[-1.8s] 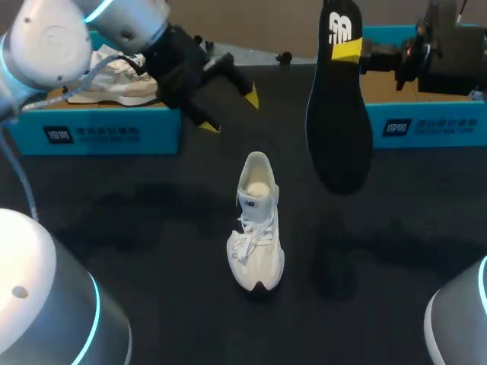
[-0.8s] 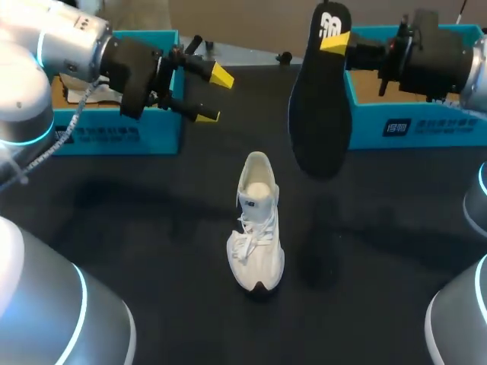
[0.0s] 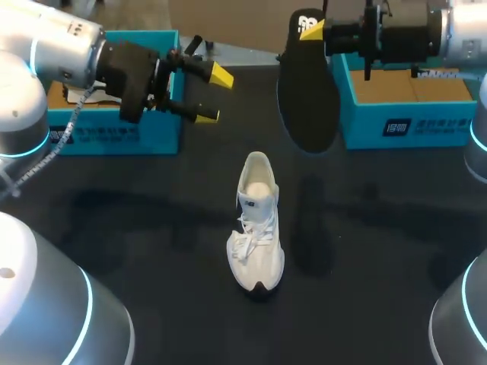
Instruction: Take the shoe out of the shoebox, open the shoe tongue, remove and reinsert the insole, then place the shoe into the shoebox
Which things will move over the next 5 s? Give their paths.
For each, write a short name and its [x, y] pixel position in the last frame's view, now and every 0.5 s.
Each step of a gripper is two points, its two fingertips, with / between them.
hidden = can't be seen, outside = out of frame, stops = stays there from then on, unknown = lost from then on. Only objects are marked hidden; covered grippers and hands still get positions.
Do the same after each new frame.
black and blue insole: [308, 84] [294, 87] [270, 96] [260, 94] [250, 91] [238, 89] [221, 87] [210, 87] [210, 85] [211, 83] [212, 81]
robot's left gripper: [231, 85]/[218, 116] [234, 70]/[230, 102] [240, 67]/[243, 101] [248, 77]/[250, 92] [254, 84]/[255, 87] [237, 82]/[238, 85] [224, 81]/[224, 84] [208, 81]/[208, 83] [207, 78]/[207, 81] [206, 75]/[206, 78] [209, 79]/[209, 83]
robot's right gripper: [301, 39]/[301, 40] [296, 50]/[297, 51] [278, 59]/[278, 60] [264, 59]/[264, 60] [260, 57]/[260, 63] [267, 50]/[271, 88] [291, 56]/[294, 95] [303, 58]/[307, 97] stops

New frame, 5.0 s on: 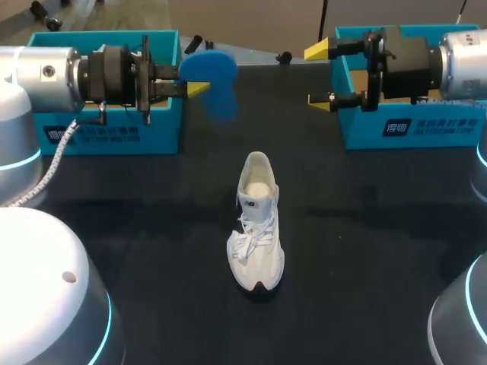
black and blue insole: [212, 81] [213, 81] [214, 81] [214, 81] [222, 92] [231, 105] [240, 113] [247, 110] stops
robot's left gripper: [209, 79]/[209, 83] [209, 77]/[209, 80] [212, 78]/[211, 79] [212, 77]/[211, 78] [217, 83]/[217, 82] [227, 87]/[226, 85] [238, 95]/[237, 93] [246, 92]/[245, 90] stops
robot's right gripper: [304, 59]/[308, 98] [304, 59]/[308, 98] [304, 59]/[308, 98] [304, 58]/[308, 98] [304, 58]/[308, 98] [303, 56]/[312, 95] [294, 44]/[314, 82] [275, 32]/[307, 70] [245, 24]/[289, 55] [235, 19]/[285, 40] [231, 30]/[284, 41]

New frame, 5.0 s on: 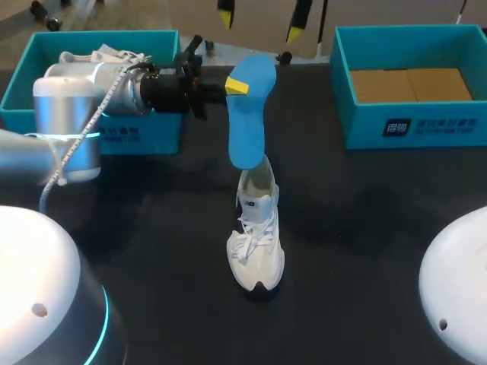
black and blue insole: [250, 109] [250, 109] [250, 109] [250, 109] [250, 109] [250, 109] [250, 109] [250, 109] [250, 110] [250, 110] [247, 97]
robot's right gripper: [231, 30]/[284, 41] [226, 39]/[278, 41] [223, 39]/[276, 39] [224, 26]/[277, 29] [252, 26]/[304, 35] [268, 29]/[315, 44] [281, 46]/[319, 69] [292, 58]/[317, 88] [302, 70]/[317, 102] [310, 82]/[317, 115] [310, 84]/[317, 117]

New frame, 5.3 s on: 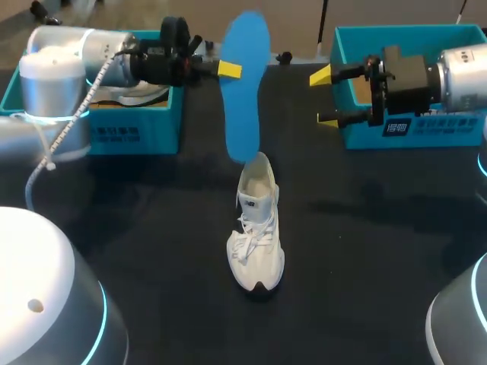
black and blue insole: [244, 83] [247, 70] [247, 62] [247, 68] [247, 75] [248, 82] [247, 82] [250, 86] [253, 90] [263, 95] [271, 95]
robot's left gripper: [241, 73]/[240, 72] [242, 68]/[242, 68] [245, 70]/[245, 71] [245, 72]/[245, 75] [245, 75]/[245, 78] [245, 79]/[245, 82] [245, 79]/[244, 82] [242, 83]/[242, 85] [249, 89]/[249, 91] [262, 92]/[262, 94] [269, 93]/[268, 95]
robot's right gripper: [310, 84]/[317, 117] [310, 84]/[317, 117] [310, 84]/[317, 117] [310, 84]/[317, 116] [310, 84]/[317, 116] [310, 84]/[317, 117] [310, 84]/[317, 117] [310, 84]/[317, 116] [287, 81]/[295, 114] [275, 89]/[280, 116] [272, 98]/[274, 111]

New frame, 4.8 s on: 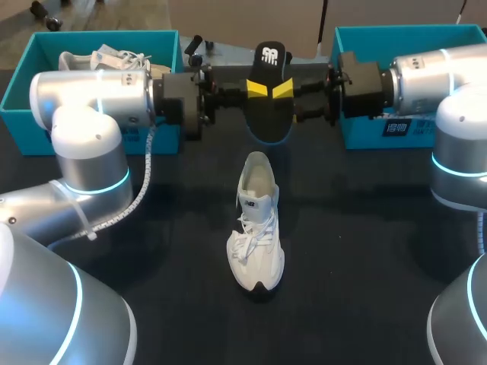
black and blue insole: [269, 95] [272, 96] [272, 96] [273, 93] [276, 87] [277, 82] [275, 81] [272, 80] [273, 85] [273, 88] [270, 93]
robot's left gripper: [266, 93]/[266, 95] [270, 93]/[270, 95] [271, 90]/[270, 98] [259, 77]/[255, 112] [240, 76]/[233, 118] [230, 93]/[222, 136] [234, 93]/[224, 135] [229, 109]/[220, 150] [225, 128]/[213, 167] [222, 144]/[210, 180] [218, 158]/[210, 193]
robot's right gripper: [273, 96]/[276, 112] [271, 101]/[272, 111] [271, 105]/[271, 106] [272, 101]/[272, 102] [276, 98]/[277, 99] [271, 95]/[271, 96] [269, 94]/[270, 95] [270, 103]/[270, 103] [271, 111]/[271, 111] [273, 111]/[273, 111] [269, 121]/[269, 121]

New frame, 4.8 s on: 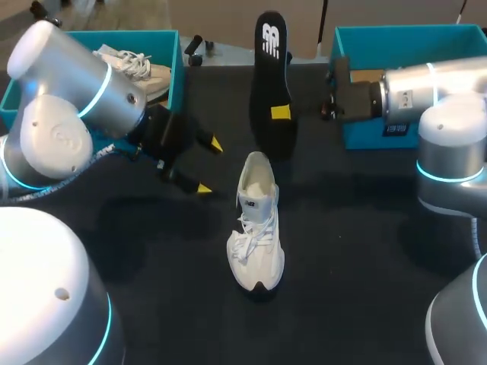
black and blue insole: [272, 89] [268, 98] [263, 108] [260, 119] [258, 127] [256, 135] [254, 144] [254, 152] [256, 156] [259, 160] [261, 161]
robot's left gripper: [218, 154]/[209, 190] [221, 161]/[215, 196] [229, 160]/[224, 194] [235, 164]/[230, 197] [239, 169]/[235, 202] [237, 170]/[232, 203] stops
robot's right gripper: [272, 114]/[272, 114] [263, 131]/[263, 131] [261, 131]/[261, 130] [259, 140]/[259, 140] [258, 149]/[258, 148] [253, 155]/[253, 154] [252, 163]/[252, 162] [252, 175]/[252, 175] [250, 188]/[251, 187] [249, 187]/[250, 186] [247, 177]/[249, 174]

